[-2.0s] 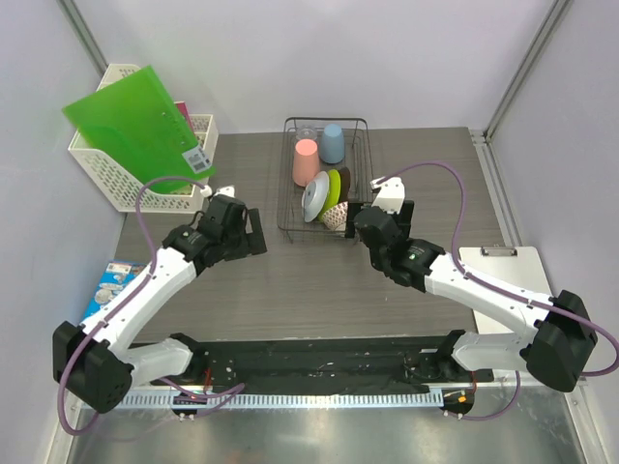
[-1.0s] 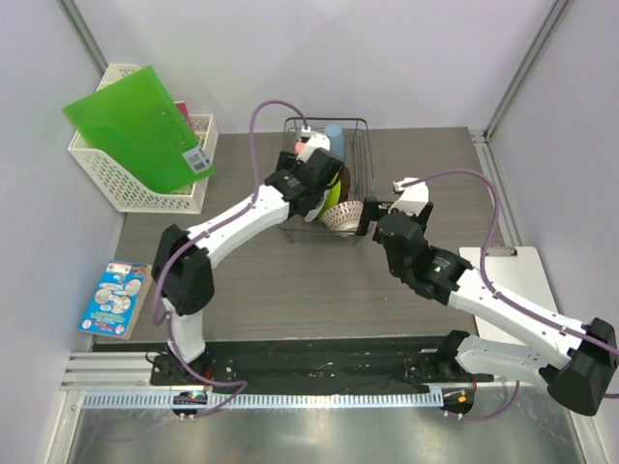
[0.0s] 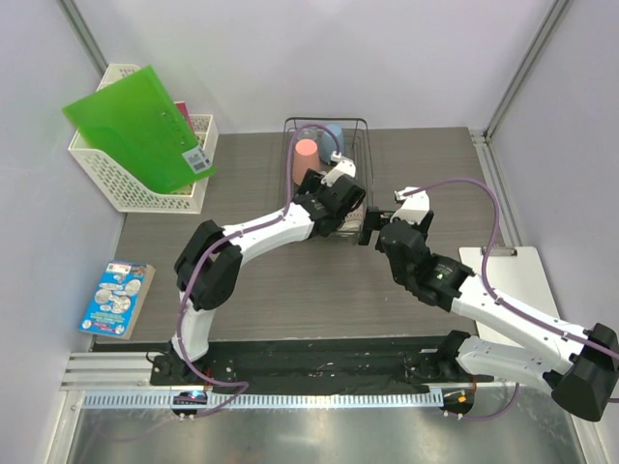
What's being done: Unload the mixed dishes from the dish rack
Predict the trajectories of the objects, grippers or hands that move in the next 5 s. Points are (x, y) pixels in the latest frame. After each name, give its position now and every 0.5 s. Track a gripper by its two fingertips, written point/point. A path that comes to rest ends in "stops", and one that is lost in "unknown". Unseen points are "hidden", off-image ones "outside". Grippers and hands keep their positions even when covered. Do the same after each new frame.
white plate: hidden hidden hidden hidden hidden (308, 197) (304, 195) (297, 187) (286, 165) (277, 169) (313, 196)
lime green plate: hidden hidden hidden (330, 193) (330, 193) hidden hidden (310, 196) hidden (307, 198) hidden
red floral plate: hidden hidden hidden (342, 188) (342, 188) (338, 190) (329, 194) (321, 196) hidden (321, 196) hidden
wire dish rack: (325, 178) (325, 178) (325, 178) (325, 178) (325, 178) (320, 179) (311, 182) (305, 184) stops
pink cup: (306, 162) (306, 162) (306, 162) (306, 162) (306, 162) (302, 164) (297, 166) stops
patterned bowl: (344, 217) (345, 217) (345, 217) (347, 217) (347, 217) (340, 221) hidden hidden (321, 226) stops
robot's left gripper: (299, 194)/(321, 202) (297, 200)/(320, 208) (302, 198)/(327, 205) (298, 206)/(321, 211) (298, 208)/(312, 211) (303, 210)/(303, 210) (297, 208)/(297, 209) (294, 201)/(294, 202) (284, 181)/(284, 181) (266, 183)/(266, 183) (296, 211)/(296, 211)
robot's right gripper: (367, 221)/(403, 223) (367, 223)/(403, 226) (366, 223)/(402, 226) (365, 224)/(401, 226) (361, 225)/(397, 227) (360, 226)/(396, 227) (361, 226)/(396, 227) (363, 224)/(398, 227) (366, 221)/(402, 224) (367, 206)/(402, 211) (344, 208)/(375, 210)

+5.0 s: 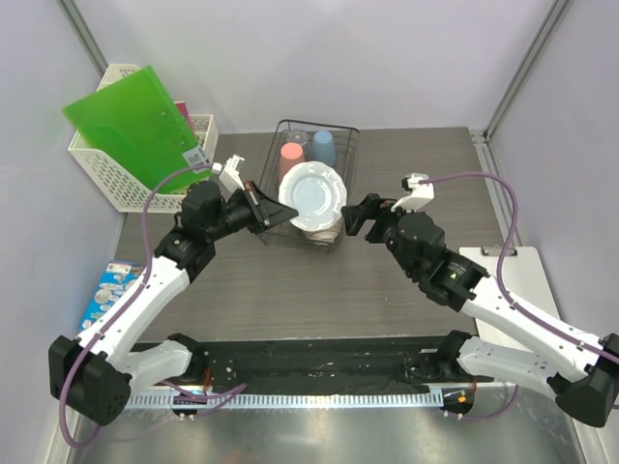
white plate: (312, 196) (317, 197) (318, 199) (359, 190) (422, 174) (416, 178) (418, 168) (416, 179) stops
robot's left gripper: (296, 211)/(296, 211) (300, 213)/(301, 213) (302, 213)/(303, 213) (257, 202)/(277, 186) (220, 233)/(247, 216) (212, 256)/(242, 242) (214, 261)/(244, 248) (220, 263)/(249, 250) (226, 257)/(255, 246) (236, 220)/(266, 209) (277, 175)/(305, 174)
robot's right gripper: (344, 208)/(375, 210) (335, 203)/(350, 203) (342, 195)/(343, 195) (359, 207)/(360, 207) (439, 184)/(440, 185) (432, 183)/(433, 184) (430, 172)/(433, 176) (423, 191)/(432, 205) (401, 190)/(411, 205) (358, 183)/(372, 190) (369, 186)/(383, 190)

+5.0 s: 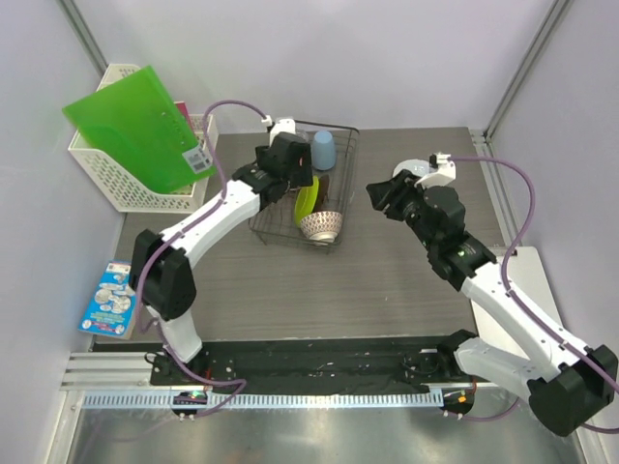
robot's left gripper: (277, 175)/(305, 174) (290, 182)/(315, 185) (294, 186)/(319, 189) (295, 187)/(319, 190) (290, 191)/(318, 195) (295, 189)/(319, 192) (299, 186)/(319, 188) (291, 188)/(320, 190) (290, 194)/(319, 197) (293, 192)/(322, 198) (295, 188)/(324, 197)
robot's right gripper: (369, 186)/(383, 190) (367, 215)/(381, 218) (366, 217)/(379, 221) (366, 221)/(380, 224) (366, 223)/(380, 226) stops

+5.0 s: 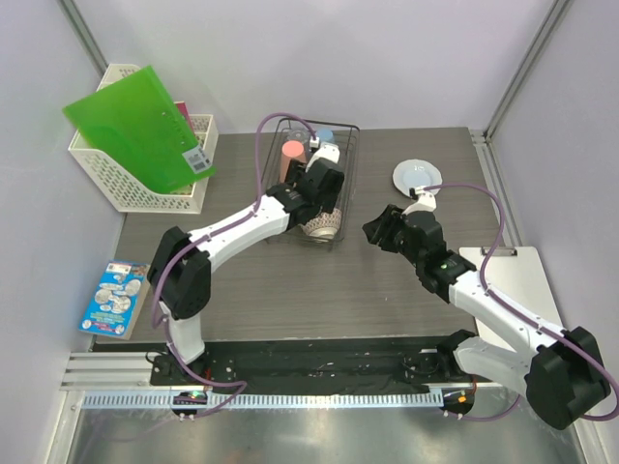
lime green plate: hidden hidden hidden hidden hidden hidden (291, 165) (307, 182) (317, 204) (328, 200) (411, 160)
robot's left gripper: (295, 188)/(323, 197) (288, 191)/(316, 198) (287, 196)/(300, 199) (285, 204)/(290, 206) (284, 200)/(287, 201) (280, 194)/(280, 194) (268, 176)/(269, 176) (287, 189)/(287, 189) (296, 207)/(296, 207) (268, 207)/(294, 202) (216, 232)/(248, 223)
robot's right gripper: (365, 226)/(378, 230) (364, 227)/(378, 230) (364, 228)/(377, 231) (362, 229)/(376, 232) (362, 229)/(375, 232) (361, 228)/(374, 232) (357, 228)/(370, 231) (344, 203)/(360, 206) (333, 202)/(343, 205) (343, 200)/(344, 201) (426, 171)/(427, 172)

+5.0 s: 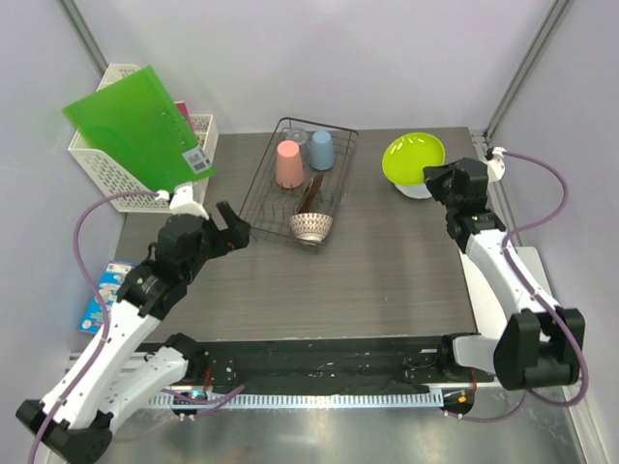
lime green plate: (413, 160) (416, 154) (416, 164) (416, 172) (421, 178) stops
robot's left gripper: (216, 232)/(248, 223) (191, 253)/(225, 245) (191, 254)/(226, 246) (193, 254)/(229, 247) (197, 255)/(233, 248) (215, 242)/(249, 234) (266, 178)/(302, 179) (293, 170)/(324, 181) (294, 179)/(315, 189) (299, 189)/(304, 191) (300, 187)/(303, 188)
robot's right gripper: (426, 171)/(427, 172) (431, 166)/(431, 168) (427, 173)/(428, 174) (425, 184)/(432, 195) (434, 184)/(442, 197) (381, 181)/(391, 191) (383, 195)/(393, 201) (388, 204)/(398, 210) stops

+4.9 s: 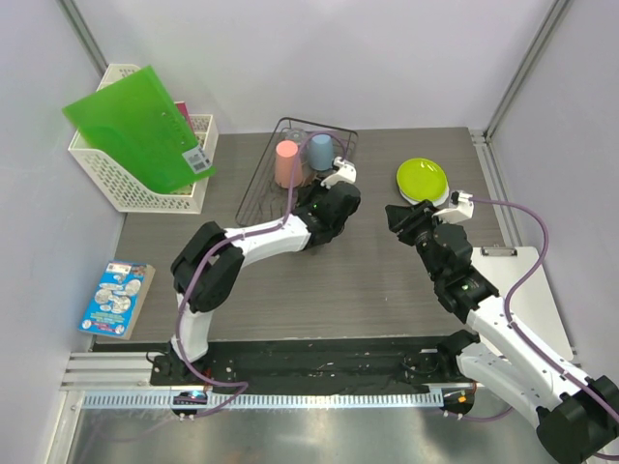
red floral plate: hidden (292, 170) (297, 154) (318, 178) (328, 183) (334, 184) (378, 181) (418, 185) (415, 172) (423, 173) (425, 180)
robot's left gripper: (300, 188)/(303, 189) (292, 166)/(295, 167) (283, 145)/(286, 146) (293, 163)/(295, 163) (309, 171)/(310, 171) (305, 176)/(311, 174) (251, 176)/(277, 163) (242, 220)/(270, 208) (234, 229)/(263, 218) (236, 233)/(265, 222) (236, 237)/(265, 225)
robot's right gripper: (389, 206)/(398, 212) (389, 208)/(398, 213) (382, 208)/(392, 213) (360, 193)/(373, 199) (345, 192)/(350, 195) (346, 193)/(347, 193) (407, 182)/(408, 183) (430, 195)/(431, 197) (426, 183)/(427, 185) (434, 185)/(435, 186) (433, 186)/(437, 196)

